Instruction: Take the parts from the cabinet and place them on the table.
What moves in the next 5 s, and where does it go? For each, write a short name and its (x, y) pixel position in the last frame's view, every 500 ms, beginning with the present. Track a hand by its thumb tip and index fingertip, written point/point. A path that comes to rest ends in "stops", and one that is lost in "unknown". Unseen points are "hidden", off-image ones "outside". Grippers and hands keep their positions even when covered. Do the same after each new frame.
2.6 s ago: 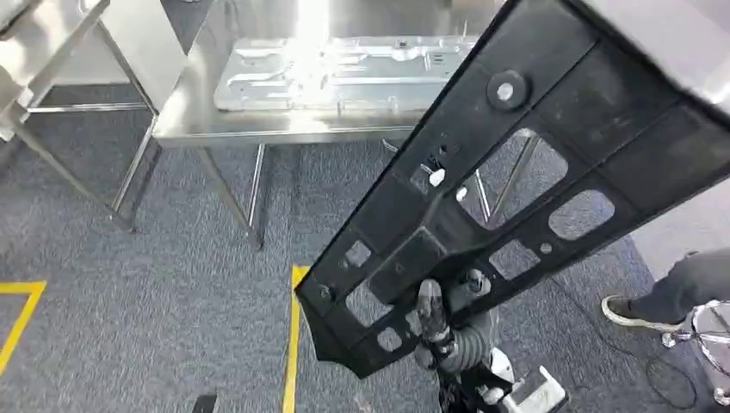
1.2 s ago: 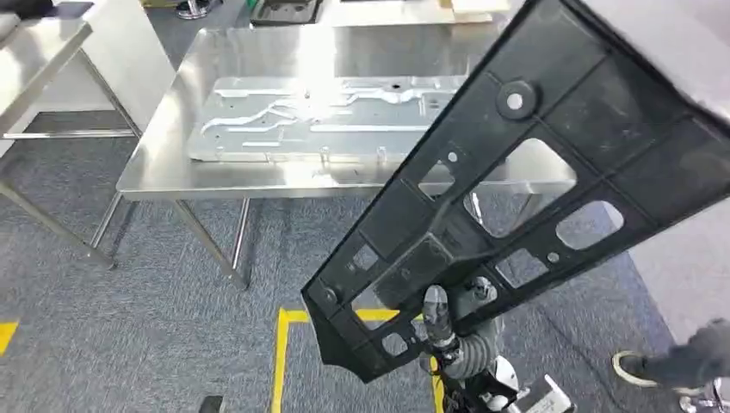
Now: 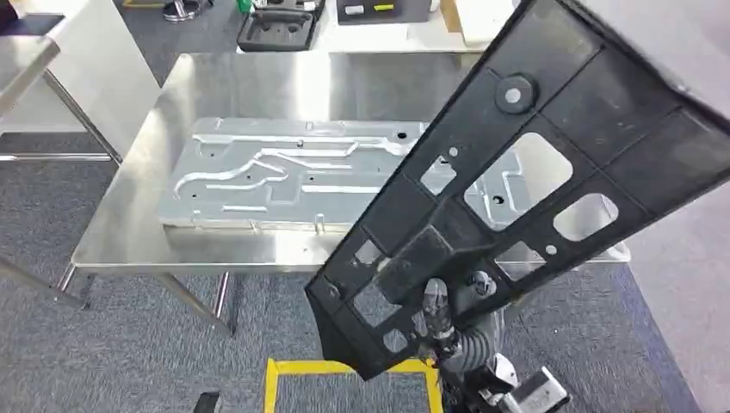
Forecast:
black plastic panel: (520, 179) (516, 180) (485, 168) (371, 112) (384, 87) (439, 114) (447, 143) (455, 172) (469, 193) (458, 174) (459, 151)
right robot hand: (436, 283)/(454, 265) (434, 279)/(453, 262) (425, 264)/(448, 245) (399, 200)/(426, 172) (427, 138)/(423, 106) (442, 139)/(424, 106) (457, 173)/(450, 133) (472, 207)/(476, 161) (482, 234)/(498, 183) (480, 222)/(496, 164) (445, 214)/(454, 140)

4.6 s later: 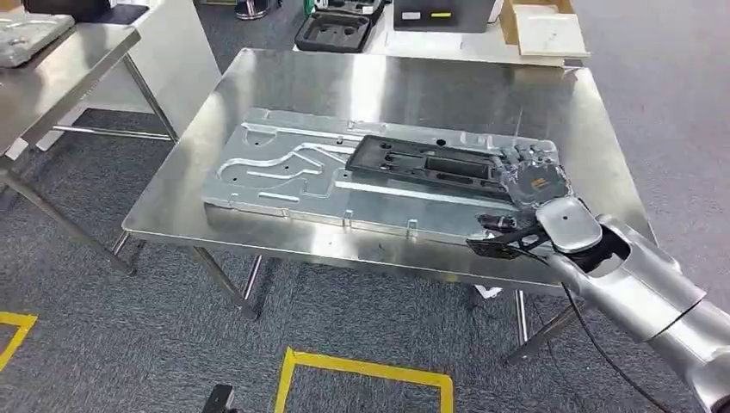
black plastic panel: (456, 170) (460, 146) (459, 123) (460, 99) (480, 91) (511, 94) (543, 97) (605, 113) (665, 135) (703, 154) hidden
right robot hand: (479, 219)/(495, 161) (437, 212)/(444, 135) (482, 316)/(533, 211) outside outside outside outside outside outside outside outside

